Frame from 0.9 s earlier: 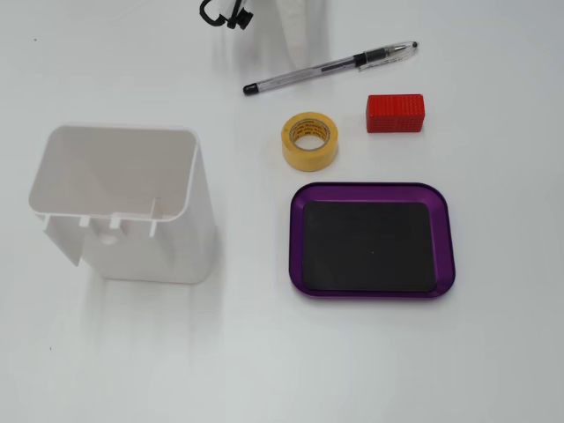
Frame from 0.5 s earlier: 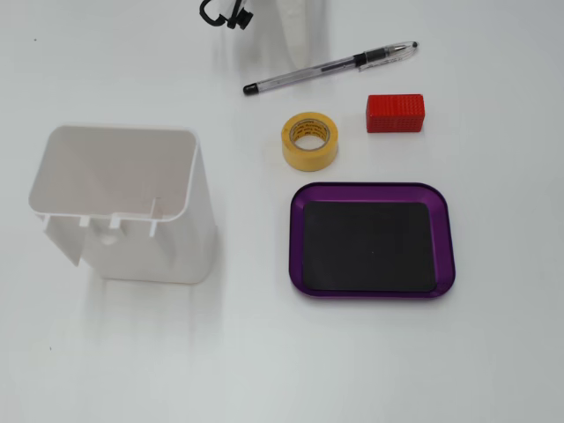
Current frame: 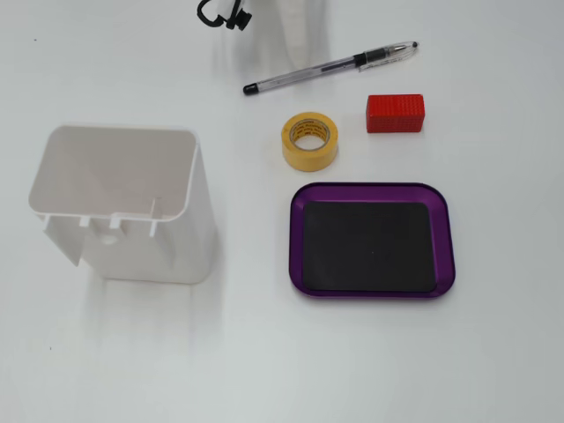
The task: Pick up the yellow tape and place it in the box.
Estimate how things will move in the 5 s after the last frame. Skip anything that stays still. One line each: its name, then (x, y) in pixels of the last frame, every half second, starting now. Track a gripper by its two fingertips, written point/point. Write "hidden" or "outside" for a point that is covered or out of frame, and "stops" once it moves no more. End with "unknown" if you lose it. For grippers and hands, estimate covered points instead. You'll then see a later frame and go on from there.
yellow tape roll: (309, 141) (309, 141) (309, 141) (309, 141) (309, 141) (308, 127) (329, 80) (387, 25) (431, 111) (422, 188) (389, 223)
white robot gripper: (298, 68)/(296, 63) (258, 32)/(258, 37) (300, 100)/(297, 86) (311, 124)/(306, 105) (311, 134)/(307, 113) (307, 126)/(305, 113) (326, 79)/(324, 68) (384, 21)/(379, 13) (425, 110)/(419, 99) (415, 185)/(408, 173) (394, 207)/(386, 196)

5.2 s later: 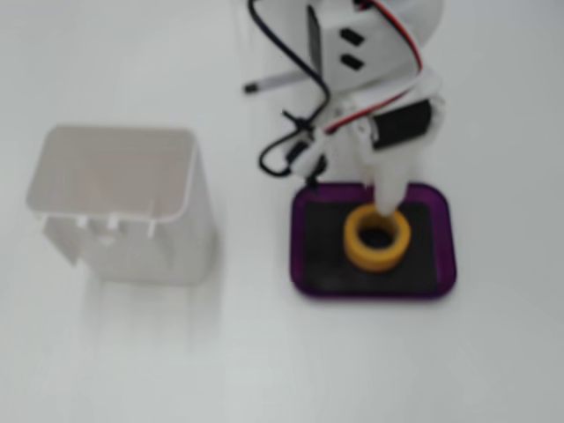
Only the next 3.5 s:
white robot gripper: (386, 216)/(377, 205) (408, 2)/(403, 10) outside (284, 50)/(285, 43) (282, 81)/(284, 65) (283, 80)/(284, 66) (287, 73)/(286, 67) (287, 73)/(286, 67)

